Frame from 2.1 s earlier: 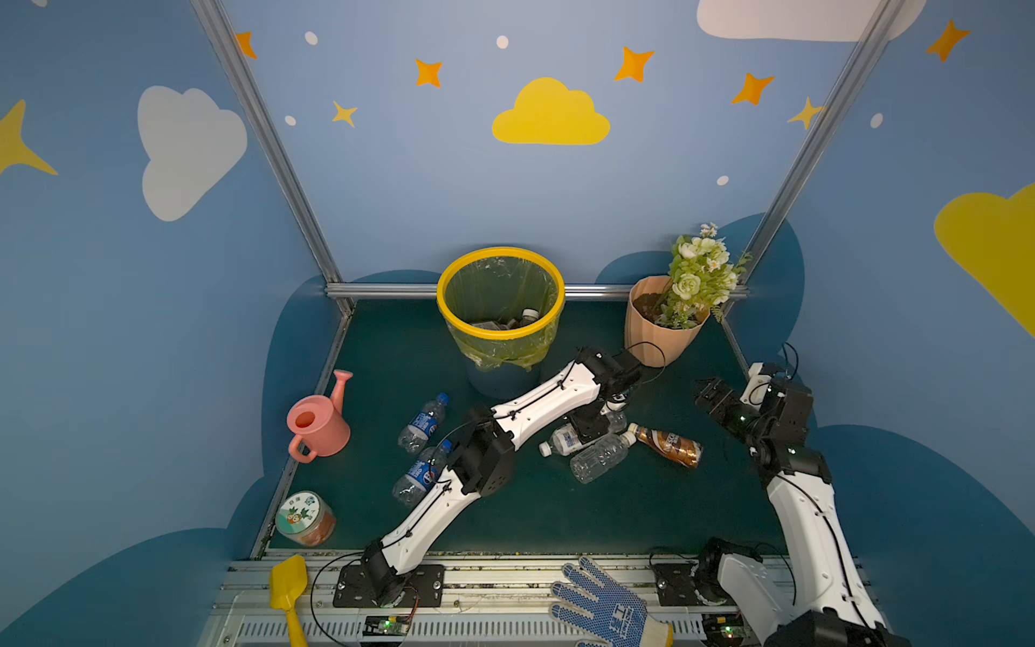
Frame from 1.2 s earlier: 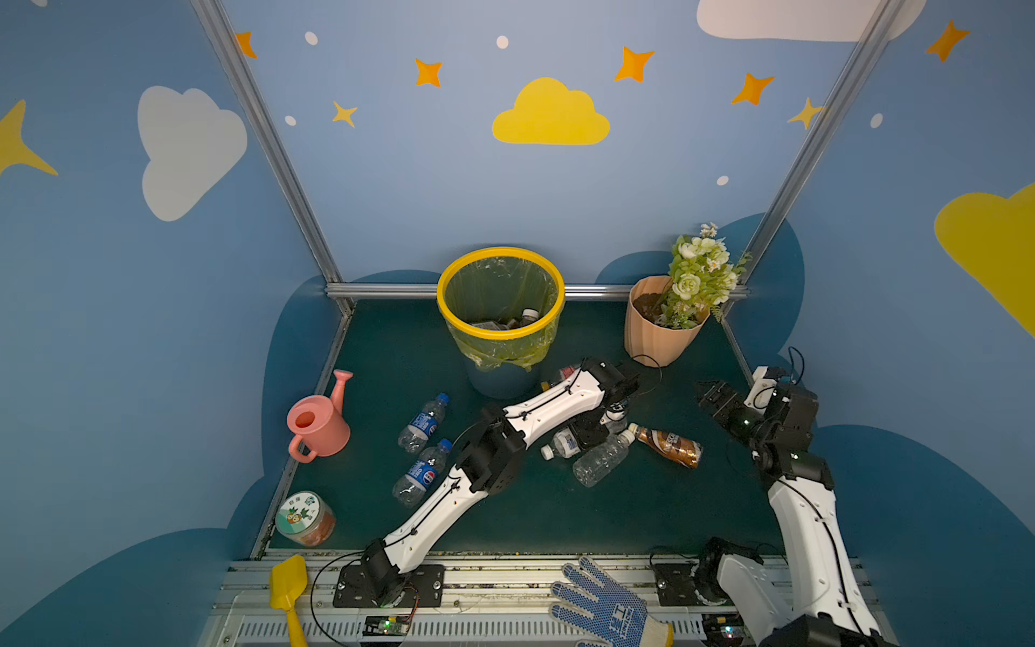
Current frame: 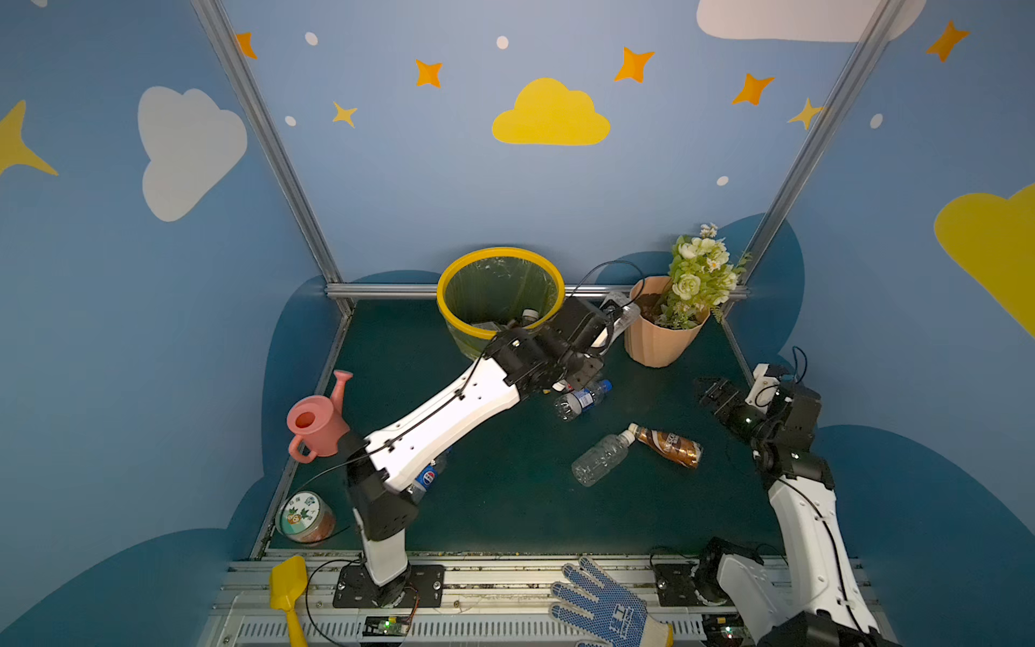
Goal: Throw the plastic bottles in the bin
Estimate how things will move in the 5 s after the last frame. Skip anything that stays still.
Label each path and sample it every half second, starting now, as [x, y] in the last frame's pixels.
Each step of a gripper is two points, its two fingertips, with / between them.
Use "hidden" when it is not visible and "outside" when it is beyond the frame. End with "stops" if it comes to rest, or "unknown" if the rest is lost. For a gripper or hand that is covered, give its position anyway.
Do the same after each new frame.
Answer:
clear bottle with white label: [603, 330] [561, 275] [542, 275] [519, 293] [513, 304] stops
left gripper: [592, 320]/[613, 341] [534, 289]/[568, 307] [521, 285]/[555, 300] [515, 285]/[534, 312] [511, 293]/[524, 322] [526, 344]/[554, 348] [600, 403]/[619, 419] [613, 433]/[632, 456] [603, 452]/[621, 476] [600, 452]/[617, 477] [599, 440]/[616, 462]

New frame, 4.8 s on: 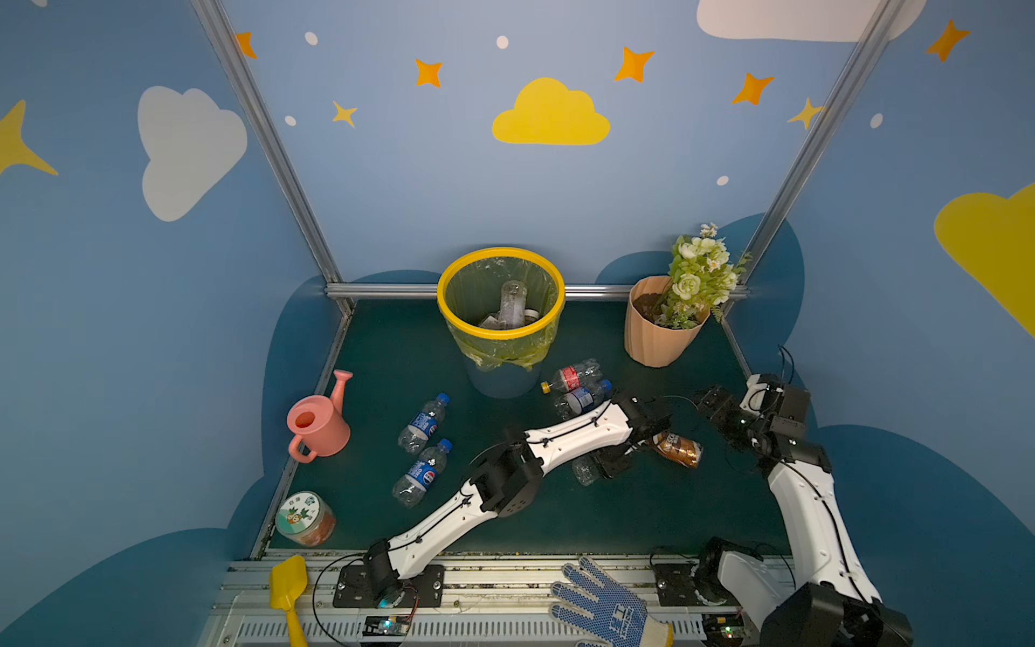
clear bottle with white cap: [602, 458] [608, 420] [602, 337] [537, 247] [523, 289] [527, 306] stops
left gripper: [600, 451]/[616, 474] [598, 416]/[616, 438] [586, 339]/[609, 358] [521, 253]/[557, 265] [515, 286]/[545, 309] [510, 301]/[523, 328] [496, 319]/[514, 332] [484, 329]/[506, 331] [476, 335]/[496, 331] [460, 342]/[481, 332] [443, 354]/[460, 341]
right gripper: [700, 390]/[697, 408] [699, 390]/[696, 408] [688, 384]/[686, 403] [681, 383]/[680, 403] [684, 383]/[681, 403] [687, 383]/[682, 403] [684, 396]/[689, 417] [677, 409]/[685, 437] [670, 418]/[675, 457] [667, 419]/[675, 460] [665, 419]/[680, 449]

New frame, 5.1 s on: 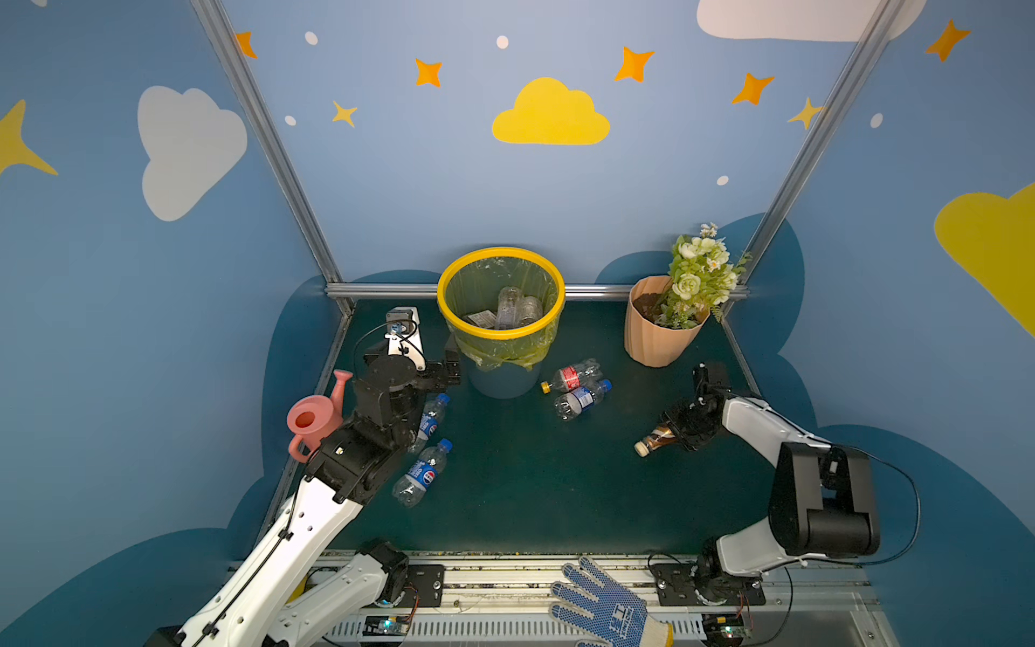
brown drink bottle: [668, 433] [672, 357] [692, 239] [540, 254] [469, 315] hidden hidden hidden hidden hidden hidden
blue-label Pepsi bottle: [422, 474] [422, 474] [422, 474] [422, 474] [422, 474] [422, 474] [422, 474] [422, 474] [423, 474] [430, 476] [447, 472]
left gripper: [438, 357]/[454, 345] [414, 368]/[431, 354] [403, 396]/[423, 389] [406, 404]/[425, 397] [408, 412]/[428, 408] [423, 430]/[445, 436] [429, 448]/[457, 454] [425, 455]/[463, 463] [423, 458]/[463, 466] [422, 463]/[464, 469] [430, 465]/[471, 469]
right gripper: [665, 419]/[681, 446] [665, 348]/[682, 376] [677, 235]/[691, 271] [555, 228]/[574, 258] [564, 253]/[583, 283] [611, 290]/[624, 320] [630, 321]/[643, 348] [643, 329]/[656, 355] [650, 334]/[661, 360] [654, 335]/[665, 361] [661, 335]/[672, 361]

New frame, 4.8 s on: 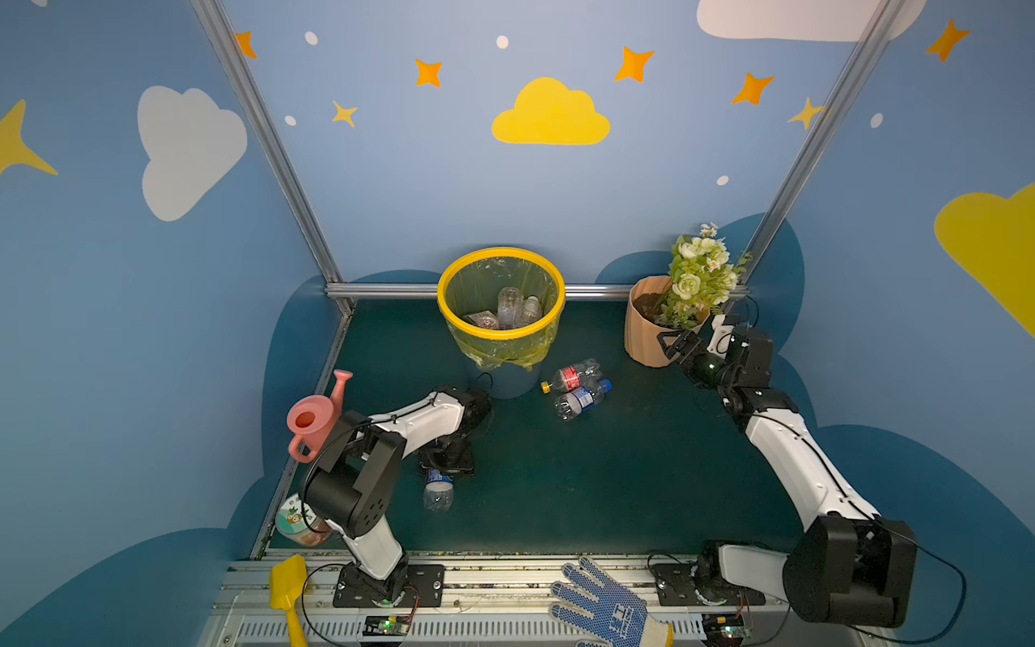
blue-label Pepsi bottle: [440, 476] [461, 464] [445, 420] [414, 361] [417, 288] [495, 275] [507, 296] stops
left gripper: [424, 467]/[466, 471] [443, 461]/[480, 464] [430, 429]/[463, 428] [404, 380]/[436, 370] [409, 310]/[440, 288] [484, 283]/[513, 264] [482, 271]/[490, 304] [451, 335]/[467, 356] [420, 351]/[435, 382] [407, 367]/[424, 400] [406, 369]/[423, 401]
right gripper: [658, 335]/[670, 361] [666, 336]/[676, 361] [666, 336]/[676, 361] [668, 338]/[677, 361] [669, 342]/[679, 364] [674, 347]/[682, 370] [672, 352]/[680, 373] [650, 361]/[663, 380] [600, 372]/[616, 398] [584, 382]/[603, 408] [584, 385]/[604, 411]

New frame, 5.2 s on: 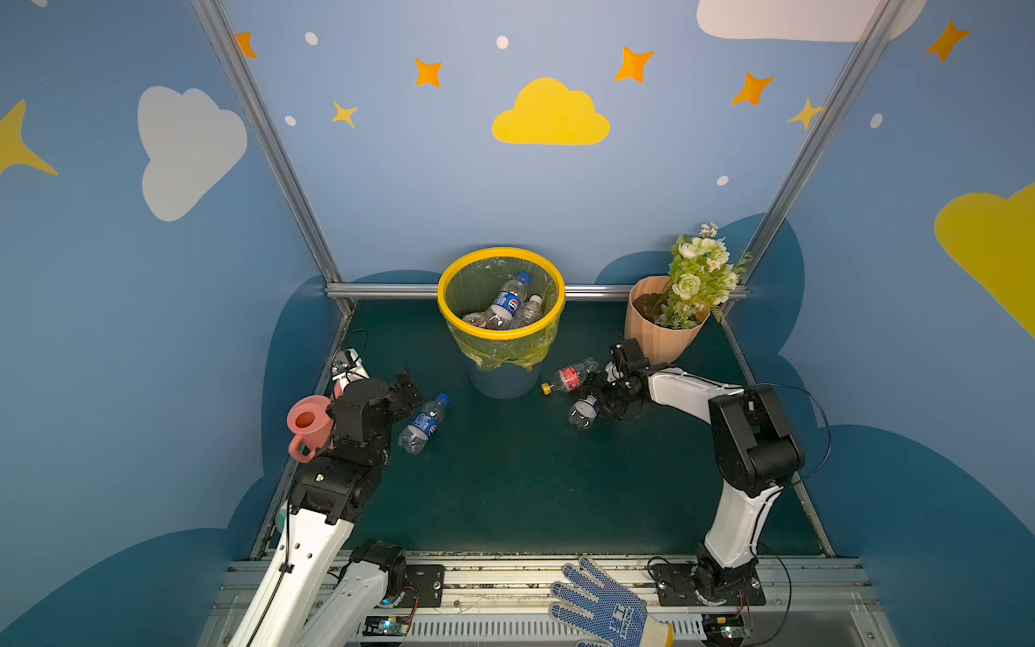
blue-label Pepsi bottle: [424, 424] [424, 424] [424, 424] [424, 424] [424, 424] [424, 424] [424, 424] [424, 424] [425, 424] [427, 424] [412, 401]
clear bottle with blue cap: [590, 404] [594, 400] [621, 354] [647, 264] [527, 259] [472, 303] stops
left gripper: [406, 370]/[422, 401] [407, 377]/[424, 406] [413, 394]/[425, 418] [416, 406]/[419, 434] [417, 407]/[419, 435] [417, 406]/[425, 431] [413, 409]/[442, 417] [409, 416]/[445, 421] [409, 422]/[448, 425] [411, 424]/[443, 425] [399, 408]/[430, 406]
right gripper: [584, 387]/[605, 412] [585, 389]/[606, 409] [607, 350]/[628, 374] [626, 262]/[644, 302] [536, 243]/[559, 274] [579, 250]/[601, 284] [608, 311]/[623, 338] [626, 327]/[640, 351] [634, 325]/[647, 351] stops

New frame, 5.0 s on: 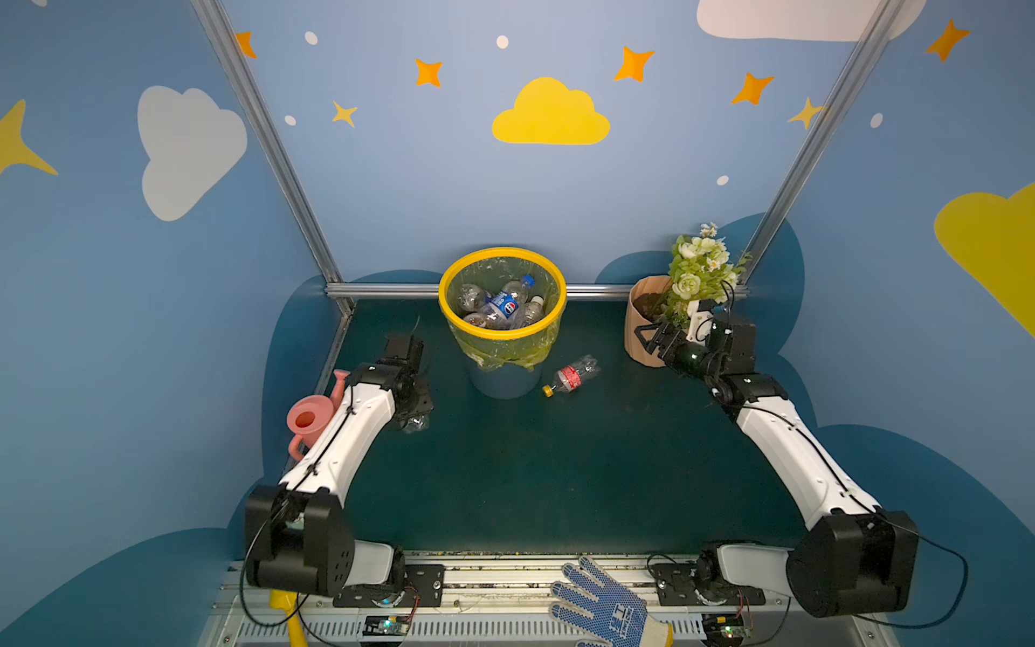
blue-label Pepsi bottle: [412, 401] [361, 322] [408, 284] [505, 295] [517, 305] [527, 310] stops
red-label bottle with yellow cap: [572, 377] [572, 377] [572, 377] [572, 377] [572, 377] [572, 377] [572, 377] [577, 378] [589, 382] [621, 323] [679, 280]
left gripper: [399, 408]/[430, 406] [361, 344]/[392, 332] [404, 302]/[432, 290] [467, 289]/[480, 313] [435, 308]/[442, 351] [414, 350]/[424, 387] [408, 361]/[420, 397] [409, 367]/[420, 402] [412, 372]/[424, 404] stops
right gripper: [636, 328]/[649, 353] [637, 333]/[651, 358] [640, 335]/[654, 361] [640, 337]/[654, 362] [618, 345]/[632, 370] [584, 357]/[597, 382] [573, 359]/[589, 385] [573, 363]/[592, 386] [582, 369]/[603, 388] [611, 317]/[632, 340] [668, 272]/[682, 312]

